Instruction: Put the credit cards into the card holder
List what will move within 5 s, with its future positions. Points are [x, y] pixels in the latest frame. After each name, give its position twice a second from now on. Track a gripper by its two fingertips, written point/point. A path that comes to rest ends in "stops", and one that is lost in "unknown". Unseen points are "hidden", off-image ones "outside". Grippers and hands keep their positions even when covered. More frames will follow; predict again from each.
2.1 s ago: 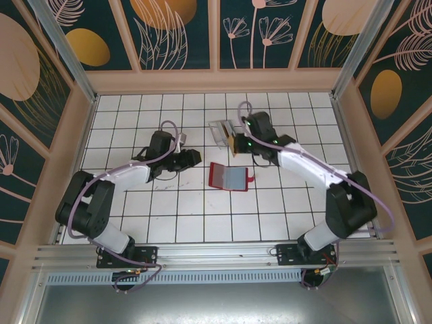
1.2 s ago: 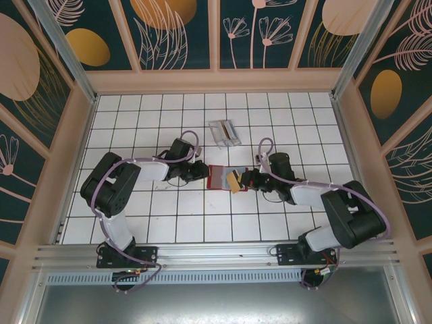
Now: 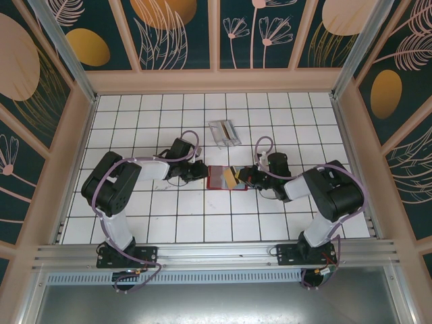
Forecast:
gold card with black stripe: [232, 178] [227, 178] [224, 175] [223, 175] [221, 175] [220, 175] stops
robot's right gripper: [236, 175]/[236, 175] [232, 176]/[233, 176] [229, 173]/[229, 174] [230, 173]/[230, 173] [226, 174]/[226, 174] [224, 172]/[228, 175] [221, 172]/[225, 174] [218, 172]/[224, 173] [218, 174]/[224, 175] [223, 172]/[233, 173] [232, 176]/[245, 178]

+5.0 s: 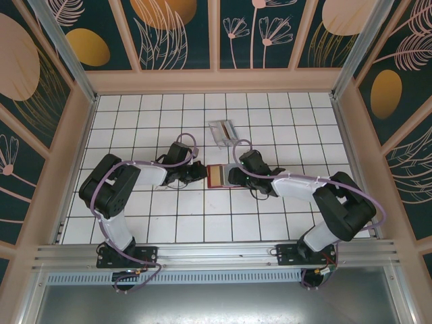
robot's right gripper: [232, 176]/[245, 178] [232, 178]/[242, 180] [233, 177]/[243, 179] [236, 177]/[247, 179] [237, 177]/[244, 178] [235, 178]/[242, 179] [230, 177]/[235, 178] [233, 176]/[241, 177] stops

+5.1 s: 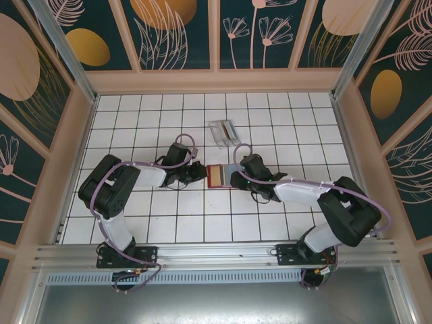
robot's left gripper: [206, 174]/[207, 174] [206, 174]/[207, 174] [206, 174]/[207, 174] [206, 174]/[208, 174] [206, 174]/[209, 172] [180, 169]/[186, 165] [172, 159]/[180, 156] [164, 159]/[173, 156] [163, 160]/[172, 157] [163, 162]/[172, 159] [164, 164]/[173, 161]
robot's right gripper: [234, 179]/[244, 180] [234, 180]/[243, 181] [235, 181]/[240, 182] [231, 174]/[235, 174] [219, 175]/[226, 175] [213, 163]/[222, 163] [218, 120]/[235, 121] [217, 130]/[233, 128] [224, 132]/[238, 128] [227, 129]/[240, 125] [230, 128]/[238, 125]

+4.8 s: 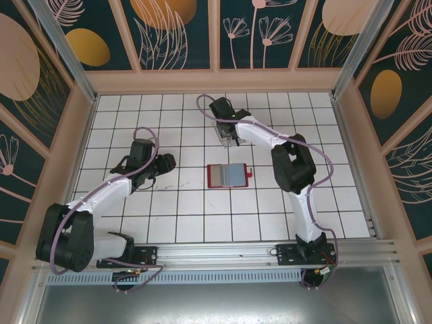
gold card with black stripe: hidden hidden hidden [223, 127] [232, 175] [234, 179] [234, 178] [234, 178] [233, 177] [231, 176] [227, 176]
robot's left gripper: [164, 163]/[172, 161] [164, 164]/[173, 161] [168, 164]/[176, 161] [183, 168]/[190, 165] [198, 168]/[205, 166] [202, 171]/[208, 169] [201, 172]/[206, 170] stops
robot's right gripper: [228, 129]/[240, 124] [232, 128]/[235, 126] [231, 127]/[231, 127] [229, 130]/[229, 129] [237, 175]/[237, 175] [239, 178]/[239, 178] [238, 177]/[239, 177] [239, 177]/[239, 177] [238, 176]/[238, 177] [238, 176]/[238, 176] [232, 176]/[232, 176]

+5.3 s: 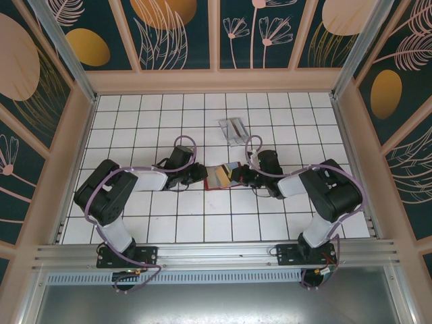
gold card with black stripe: [224, 176] [223, 176] [220, 176] [220, 176] [218, 176] [217, 176] stops
robot's right gripper: [229, 175]/[229, 175] [229, 175]/[229, 175] [224, 176]/[224, 176] [226, 175]/[226, 175] [223, 176]/[224, 177] [222, 174]/[227, 176] [221, 176]/[222, 176] [218, 175]/[222, 177] [225, 174]/[232, 176] [236, 174]/[244, 176] [235, 179]/[242, 181]

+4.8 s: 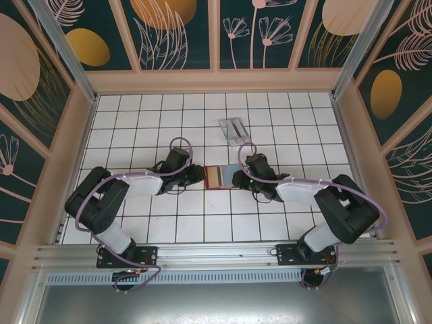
robot's left gripper: [199, 175]/[204, 174] [198, 179]/[202, 177] [198, 179]/[203, 177] [198, 179]/[203, 177] [198, 179]/[203, 177] [198, 179]/[203, 177] [199, 179]/[203, 177] [199, 179]/[203, 177] [190, 174]/[194, 172] [185, 173]/[190, 171] [183, 174]/[191, 172]
robot's right gripper: [235, 178]/[242, 180] [234, 179]/[240, 180] [232, 179]/[236, 180] [230, 177]/[236, 178] [234, 176]/[241, 177] [231, 178]/[239, 179] [227, 177]/[232, 177] [223, 175]/[228, 176] [212, 171]/[217, 172] [206, 162]/[212, 163] [219, 112]/[235, 111]

